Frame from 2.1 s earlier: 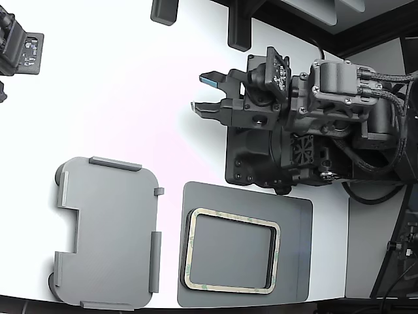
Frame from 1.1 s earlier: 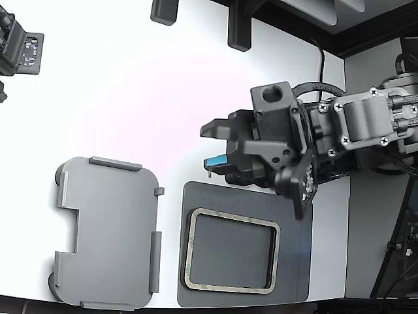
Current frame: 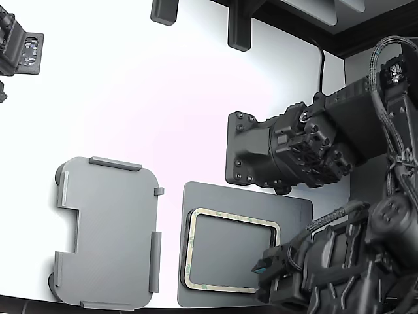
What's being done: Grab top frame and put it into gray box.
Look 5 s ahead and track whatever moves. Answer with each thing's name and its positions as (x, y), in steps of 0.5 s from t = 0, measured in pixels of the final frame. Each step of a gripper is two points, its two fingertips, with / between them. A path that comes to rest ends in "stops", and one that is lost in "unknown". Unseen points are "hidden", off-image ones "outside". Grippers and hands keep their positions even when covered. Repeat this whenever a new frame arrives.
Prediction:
rectangular frame with tan adhesive backing: (233, 252) (233, 252) (233, 252) (233, 252) (233, 252) (233, 251) (235, 249) (244, 256) (251, 281) (243, 290) (187, 271)
black robot gripper: (253, 270)/(256, 294) (254, 275)/(254, 298) (254, 280)/(253, 303) (252, 282)/(249, 302) (248, 282)/(245, 298) (245, 283)/(243, 295) (247, 285)/(246, 293) (255, 292)/(254, 299) (265, 307)/(261, 308) (238, 287)/(232, 283) (202, 216)/(199, 225)

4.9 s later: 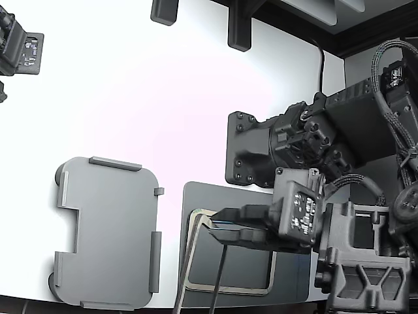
rectangular frame with tan adhesive backing: (202, 279) (129, 236) (122, 237) (118, 237) (116, 236) (114, 236) (114, 235) (113, 234) stops
black robot gripper: (211, 219)/(208, 230) (166, 205)/(163, 209) (161, 212)/(159, 214) (157, 215)/(155, 217) (154, 215)/(153, 217) (153, 216)/(151, 218) (152, 215)/(150, 217) (151, 213)/(149, 215) (149, 213)/(147, 215) stops

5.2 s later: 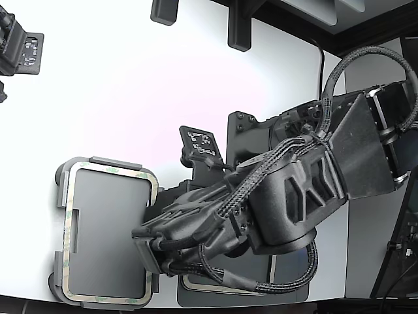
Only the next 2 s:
black robot gripper: (146, 213)/(144, 215) (143, 205)/(135, 208) (152, 162)/(138, 170) (180, 91)/(167, 112) (197, 69)/(190, 99)

